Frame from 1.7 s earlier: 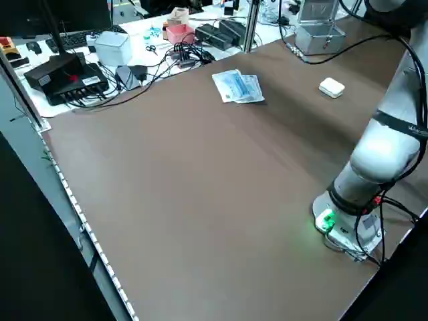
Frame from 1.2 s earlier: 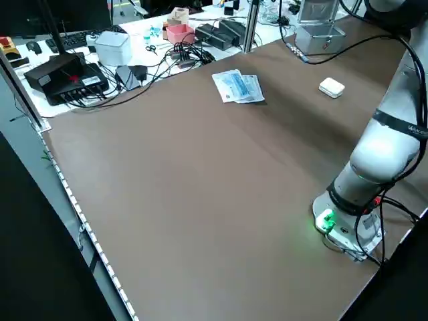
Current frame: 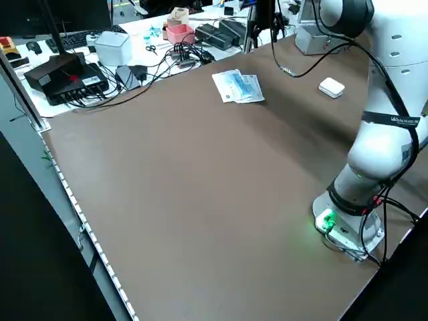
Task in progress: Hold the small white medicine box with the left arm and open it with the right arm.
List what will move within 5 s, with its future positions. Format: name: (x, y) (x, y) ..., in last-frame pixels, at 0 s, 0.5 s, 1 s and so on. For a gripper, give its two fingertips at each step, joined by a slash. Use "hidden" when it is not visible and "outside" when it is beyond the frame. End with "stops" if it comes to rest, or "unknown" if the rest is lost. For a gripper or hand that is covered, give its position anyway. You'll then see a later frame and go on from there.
left gripper: (256, 48)/(284, 37) (266, 51)/(291, 41) (277, 53)/(299, 45) (284, 58)/(304, 50) (289, 65)/(309, 56) (293, 73)/(312, 63) (293, 83)/(313, 73) (295, 91)/(315, 80) (301, 96)/(319, 83) (313, 96)/(322, 81) (324, 95)/(323, 80)
right gripper: outside outside outside outside outside outside outside outside outside (351, 28)/(362, 32) (350, 38)/(361, 42)

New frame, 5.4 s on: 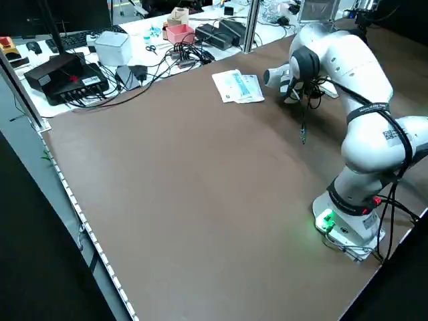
right gripper: (349, 48)/(360, 52) (347, 58)/(357, 61) (345, 67)/(353, 70) (343, 76)/(349, 78) (340, 79)/(345, 82) (338, 82)/(342, 84) (337, 84)/(340, 86) (336, 85)/(340, 87) stops

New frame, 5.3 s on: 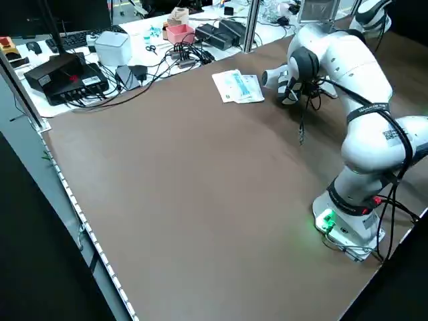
left gripper: (335, 92)/(324, 83) (333, 93)/(322, 82) (330, 94)/(320, 81) (322, 95)/(314, 80) (288, 96)/(297, 80) (269, 86)/(281, 71) (261, 74)/(277, 60) (255, 62)/(275, 50) (249, 56)/(272, 44) (244, 54)/(268, 42) (240, 53)/(263, 42)
right gripper: (334, 86)/(337, 88) (333, 86)/(336, 87) (332, 85)/(335, 87) (331, 85)/(334, 86) (329, 86)/(332, 87) (328, 90)/(331, 92) (326, 93)/(330, 94) (324, 94)/(328, 96) (323, 95)/(327, 96) (323, 94)/(327, 95) (325, 81)/(329, 82)

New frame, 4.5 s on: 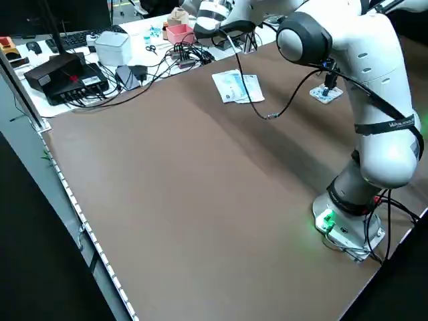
left gripper: (245, 54)/(269, 42) (240, 53)/(264, 42) (236, 52)/(259, 43) (238, 46)/(260, 38) (242, 39)/(262, 33) (245, 32)/(264, 28) (240, 29)/(259, 25) (237, 26)/(255, 21) outside outside outside
right gripper: (323, 95)/(326, 96) (325, 81)/(329, 83) (327, 68)/(331, 69) outside outside outside outside outside outside outside outside

